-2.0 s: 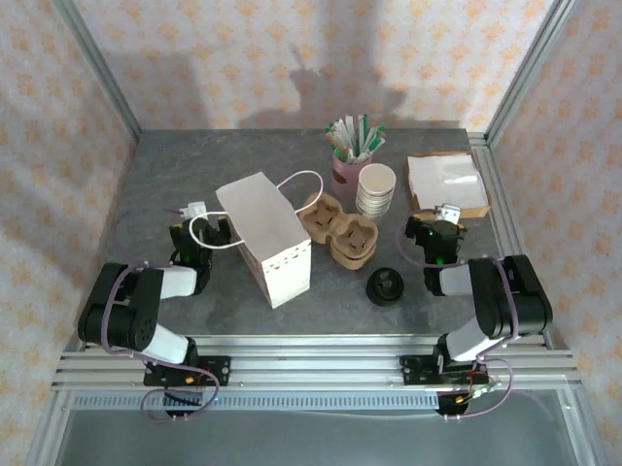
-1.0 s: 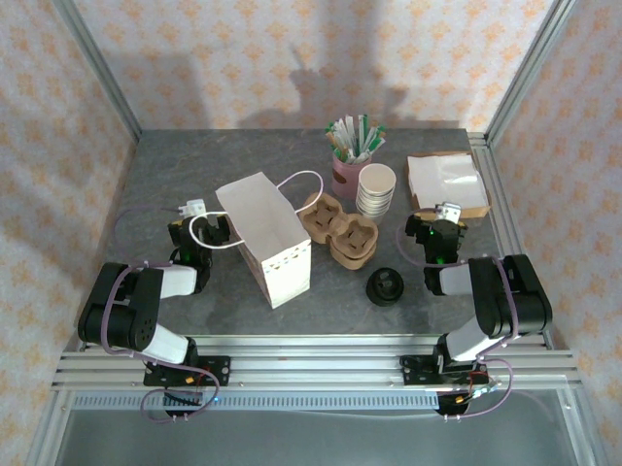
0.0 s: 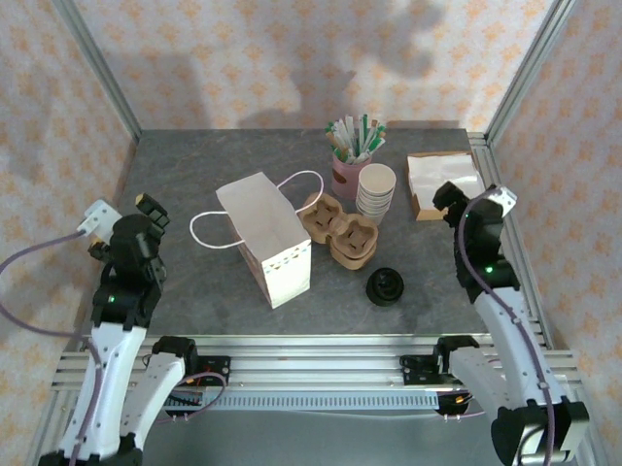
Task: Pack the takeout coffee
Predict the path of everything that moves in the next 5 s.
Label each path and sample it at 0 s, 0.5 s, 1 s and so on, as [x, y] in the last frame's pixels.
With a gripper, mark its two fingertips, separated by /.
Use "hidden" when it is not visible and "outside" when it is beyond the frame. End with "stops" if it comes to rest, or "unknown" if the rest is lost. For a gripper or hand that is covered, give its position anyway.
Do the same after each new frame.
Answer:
black paper cup with white interior: [375, 185] [375, 185] [375, 185] [375, 185] [375, 185] [375, 185] [375, 185] [375, 185] [374, 186] [374, 180] [379, 167]
robot's left gripper: [105, 231]/[139, 200] [167, 205]/[199, 195] [164, 210]/[194, 200] [170, 210]/[199, 200] [172, 210]/[200, 201] [171, 211]/[200, 201] stops
robot's right gripper: [452, 187]/[481, 211] [402, 181]/[419, 190] [393, 186]/[405, 192] [393, 184]/[399, 187] [392, 180]/[396, 182] [393, 179]/[398, 181] [394, 177]/[401, 180] [394, 181]/[399, 183] [394, 182]/[395, 183] [393, 177]/[393, 177] [403, 158]/[403, 158]

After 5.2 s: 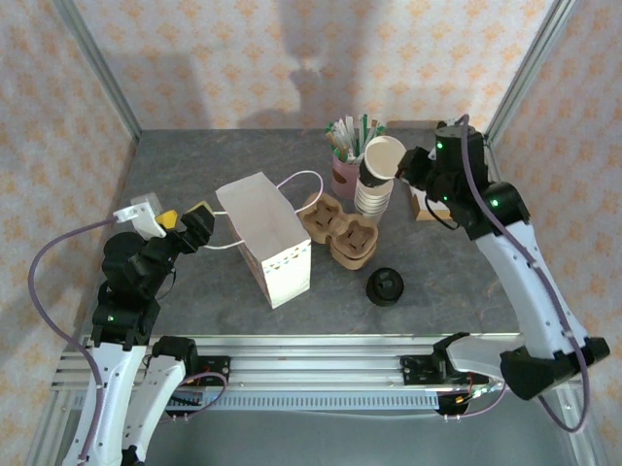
black paper cup with white interior: [382, 161] [349, 253] [341, 294] [340, 291] [338, 288] stops
robot's right gripper: [405, 160]/[405, 160] [370, 242]/[370, 242] [360, 282]/[360, 282] [357, 275]/[358, 275] [354, 277]/[364, 278] [366, 262]/[390, 267] [381, 275]/[407, 288] [379, 279]/[406, 291] [377, 277]/[404, 289] stops

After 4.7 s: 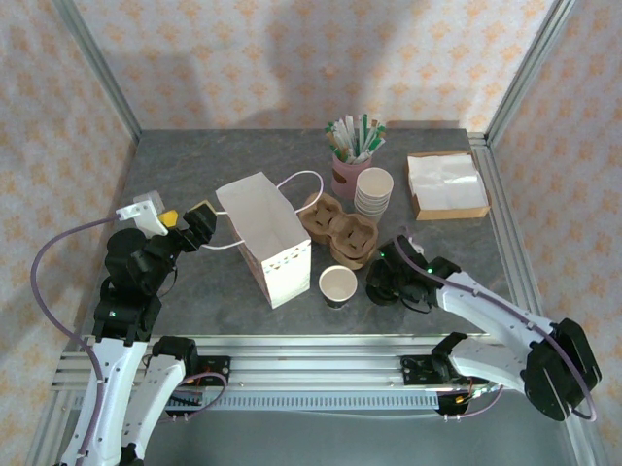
black plastic lid: [386, 283] [387, 282] [375, 278] [363, 273] [350, 272] [340, 278] [337, 281] stops
robot's right gripper: [376, 276]/[402, 285] [378, 276]/[402, 285] [378, 269]/[402, 277] [368, 259]/[393, 263] [337, 270]/[363, 266] [330, 277]/[355, 270] [326, 280]/[351, 273] [324, 281]/[349, 274] [323, 280]/[348, 273] stops

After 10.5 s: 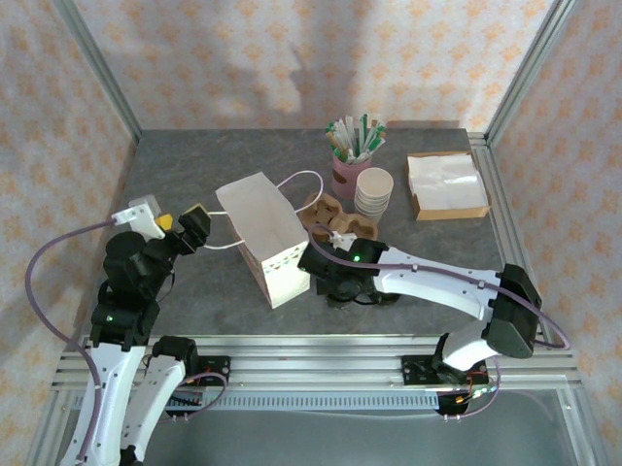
black paper cup with white interior: [338, 286] [351, 288] stops
black plastic lid: [338, 281] [353, 282] stops
robot's left gripper: [170, 214]/[200, 206] [197, 240]/[208, 237] [217, 253]/[225, 248] [288, 267]/[299, 271] [313, 308]/[323, 309] [323, 324]/[334, 322] [326, 312]/[338, 307] [332, 304]/[343, 299] [336, 301]/[348, 295] stops
robot's right gripper: [329, 281]/[360, 278] [346, 281]/[373, 280] [344, 282]/[371, 283] [344, 277]/[370, 280] stops

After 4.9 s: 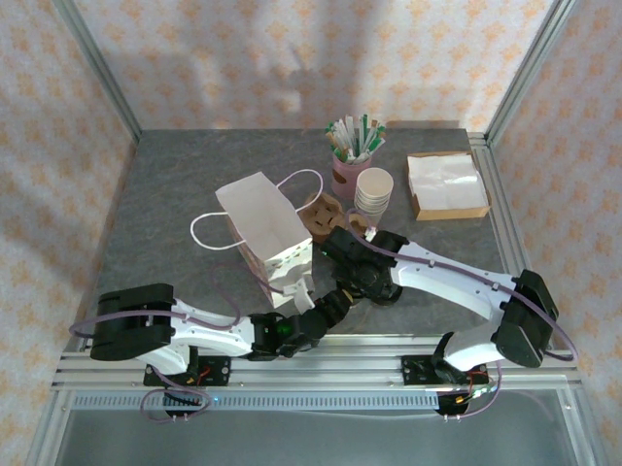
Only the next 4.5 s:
robot's left gripper: [338, 302]/[348, 295] [335, 303]/[343, 296] [332, 303]/[340, 295] [332, 302]/[340, 295] [321, 303]/[334, 296] [317, 292]/[332, 287] [297, 291]/[314, 287] [317, 304]/[336, 301] [326, 301]/[346, 294] [324, 302]/[345, 294]
robot's right gripper: [345, 273]/[369, 284] [340, 272]/[366, 283] [337, 270]/[363, 282] [338, 271]/[363, 282] [337, 271]/[360, 281] [332, 271]/[357, 280] [334, 274]/[360, 282] stops

